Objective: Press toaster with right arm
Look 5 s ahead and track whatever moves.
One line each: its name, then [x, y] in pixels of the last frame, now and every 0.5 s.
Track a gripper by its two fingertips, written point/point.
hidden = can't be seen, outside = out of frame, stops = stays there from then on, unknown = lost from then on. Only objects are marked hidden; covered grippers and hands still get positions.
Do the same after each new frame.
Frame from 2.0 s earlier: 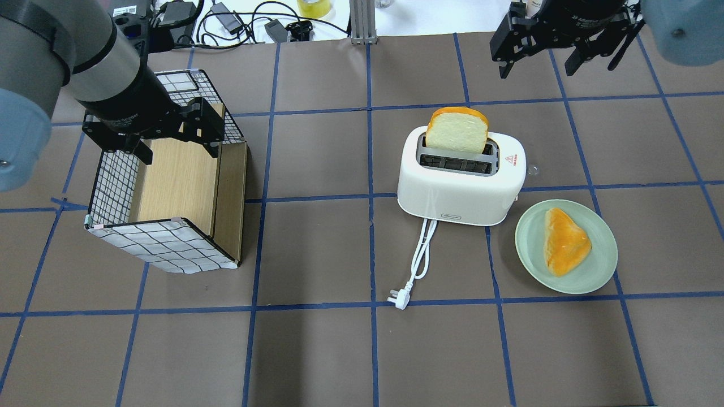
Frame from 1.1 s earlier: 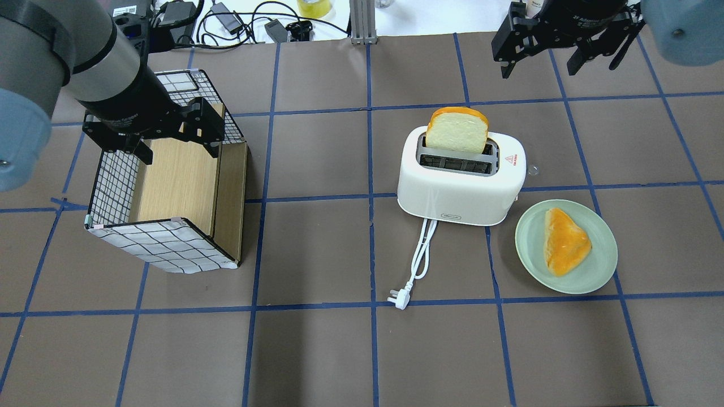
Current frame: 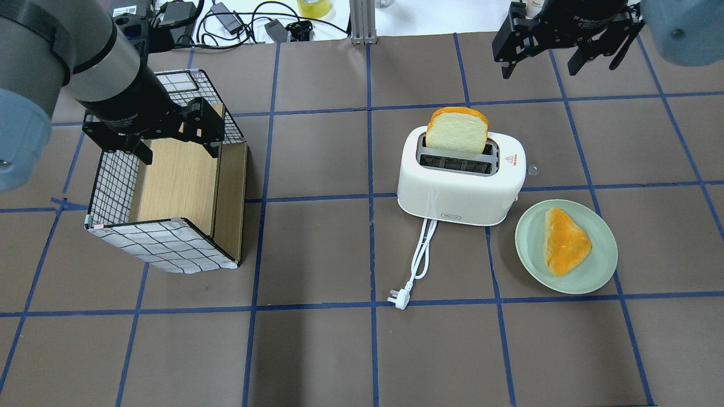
robot's right gripper: [508, 73]/[569, 70] [544, 70]/[602, 57] [611, 95]/[634, 90] [581, 152]/[581, 152] [554, 131]/[554, 131] [545, 131]/[545, 131] [530, 143]/[530, 143] [530, 152]/[530, 152] [547, 161]/[547, 162] [543, 163]/[543, 163] [538, 166]/[538, 166]

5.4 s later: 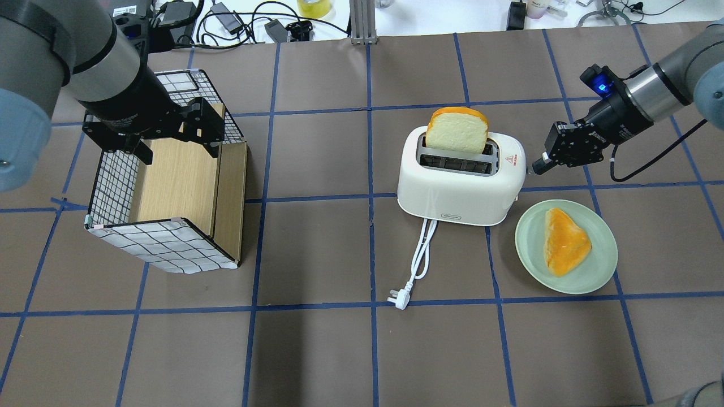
slice of white bread: [457, 133] [457, 133] [457, 133] [457, 136] [458, 143] [459, 150] [459, 149] [457, 140] [457, 132] stops
robot's right gripper: [535, 169]/[536, 169] [534, 169]/[534, 169] [533, 165]/[533, 165] [531, 166]/[531, 166] [528, 175]/[528, 175] [526, 179]/[526, 179] [528, 180]/[528, 180] [544, 159]/[544, 159] [582, 132]/[586, 134] [614, 94]/[635, 98] [547, 75]/[610, 86]

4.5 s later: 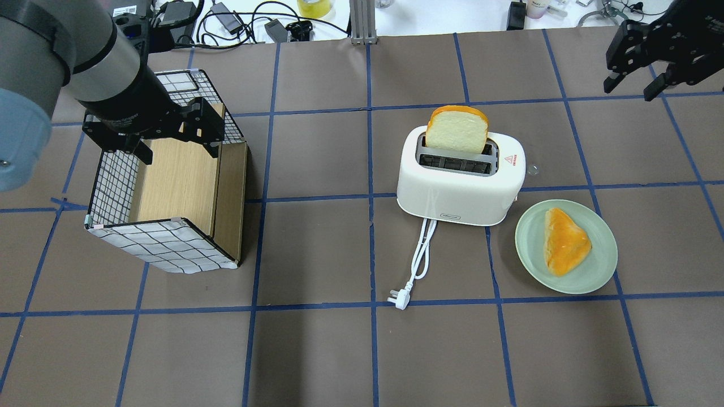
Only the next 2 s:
robot's right gripper: [611, 92]/[636, 97] [545, 75]/[607, 86] [495, 77]/[555, 80] [487, 82]/[544, 75] [498, 92]/[557, 87]

